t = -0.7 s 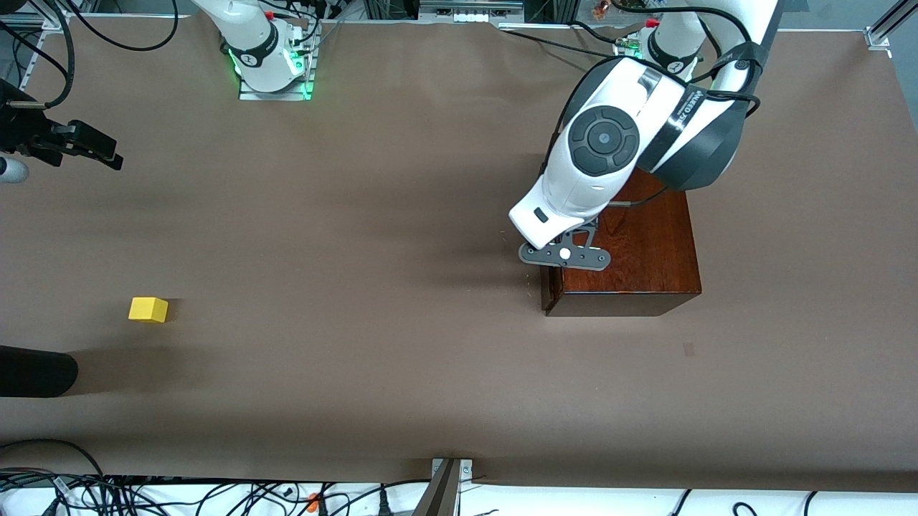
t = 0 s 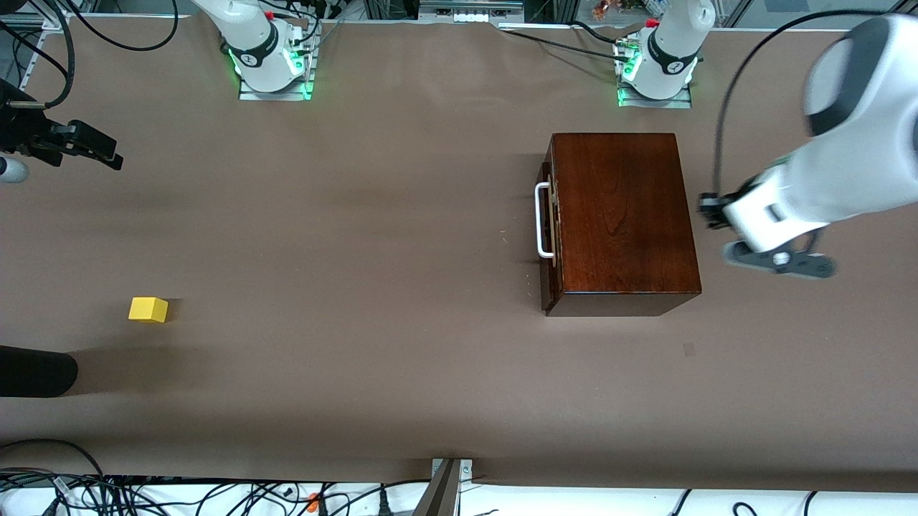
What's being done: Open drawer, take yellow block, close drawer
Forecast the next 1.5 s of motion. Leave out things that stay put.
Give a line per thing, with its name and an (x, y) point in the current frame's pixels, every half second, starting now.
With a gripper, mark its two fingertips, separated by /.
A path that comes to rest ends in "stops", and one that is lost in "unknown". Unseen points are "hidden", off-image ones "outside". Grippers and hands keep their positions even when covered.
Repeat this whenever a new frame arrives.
robot's left gripper: (713, 221)/(713, 222) (762, 192)/(762, 192) (766, 184)/(785, 186) (775, 184)/(833, 187)

